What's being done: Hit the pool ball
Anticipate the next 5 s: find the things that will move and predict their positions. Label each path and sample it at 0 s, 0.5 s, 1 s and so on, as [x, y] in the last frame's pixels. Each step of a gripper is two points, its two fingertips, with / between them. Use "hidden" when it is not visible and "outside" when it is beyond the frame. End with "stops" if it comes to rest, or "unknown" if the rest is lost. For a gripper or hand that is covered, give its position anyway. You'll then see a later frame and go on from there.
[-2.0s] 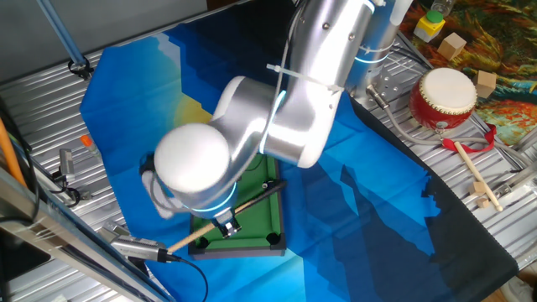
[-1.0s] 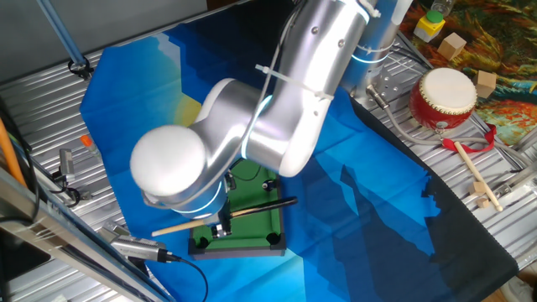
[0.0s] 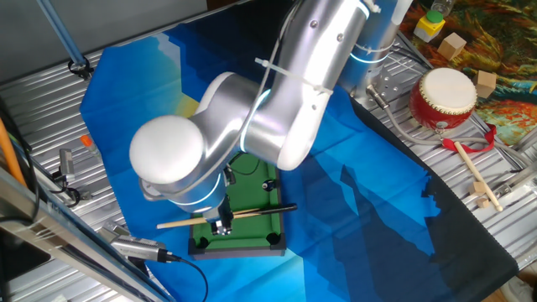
wooden pool cue with black handle: [228, 216] [228, 216] [228, 216] [228, 213] [227, 209] [226, 203] [225, 197] [229, 217] [233, 232] stops
gripper: [227, 221]/[225, 212] [227, 227]/[222, 203] [221, 226]/[216, 200] [217, 222]/[213, 207] [216, 216]/[215, 212] [214, 207]/[213, 203] [213, 202]/[212, 198] [214, 203]/[212, 195] [217, 208]/[211, 191] [222, 205]/[212, 194] [227, 212]/[214, 204]

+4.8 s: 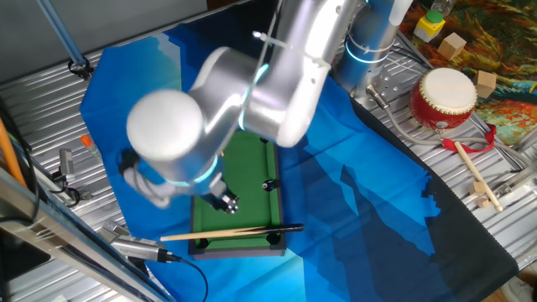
gripper: [226, 206]/[213, 197] [226, 228]/[212, 220] [226, 233]/[212, 225] [229, 222]/[215, 215] [233, 220]/[218, 213] [236, 213]/[221, 207] [238, 213]/[224, 207] [242, 213]/[227, 208] [243, 212]/[227, 208] stops

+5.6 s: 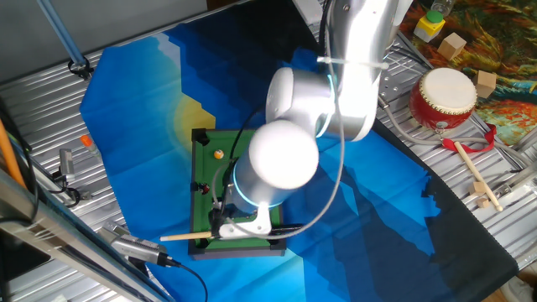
gripper: [240, 214]/[224, 215] [237, 223]/[221, 224] [236, 223]/[221, 226] [233, 223]/[222, 226] [232, 224]/[223, 228] [233, 224]/[224, 227] [233, 224]/[224, 227] [233, 224]/[224, 227] [238, 214]/[231, 216] [236, 214]/[236, 214] [237, 212]/[237, 212]

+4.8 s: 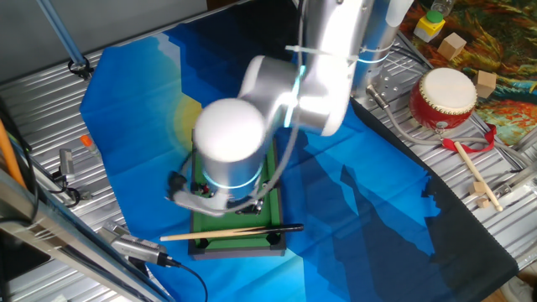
wooden pool cue with black handle: [233, 232] [233, 232] [233, 232] [233, 232] [233, 232] [236, 221] [241, 203] [251, 187] [261, 180] [261, 181] [265, 187]
gripper: [238, 211]/[238, 211] [238, 211]/[238, 211] [238, 219]/[233, 206] [234, 232]/[229, 210] [232, 237]/[229, 223] [232, 235]/[230, 223] [236, 209]/[235, 205] [249, 186]/[248, 181] [259, 184]/[258, 180] stops

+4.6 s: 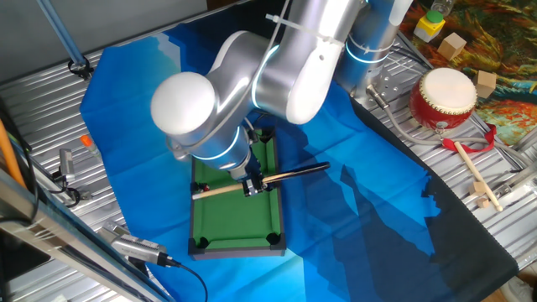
wooden pool cue with black handle: [261, 181] [266, 188] [298, 197] [318, 202] stops
gripper: [259, 184]/[258, 180] [260, 186]/[257, 177] [256, 198]/[250, 176] [256, 198]/[250, 176] [256, 198]/[250, 176] [256, 198]/[250, 176] [256, 198]/[250, 176] [228, 198]/[223, 182] [220, 190]/[219, 189] [231, 194]/[227, 182] [242, 199]/[237, 186]

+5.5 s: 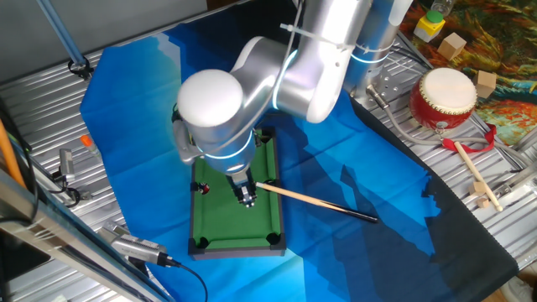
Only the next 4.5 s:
gripper: [249, 200]/[244, 187] [251, 192]/[249, 184] [250, 192]/[246, 183] [252, 192]/[248, 181] [250, 187]/[250, 187] [250, 188]/[250, 188] [252, 192]/[249, 181] [252, 193]/[249, 182] [251, 187]/[251, 187] [234, 185]/[234, 185]

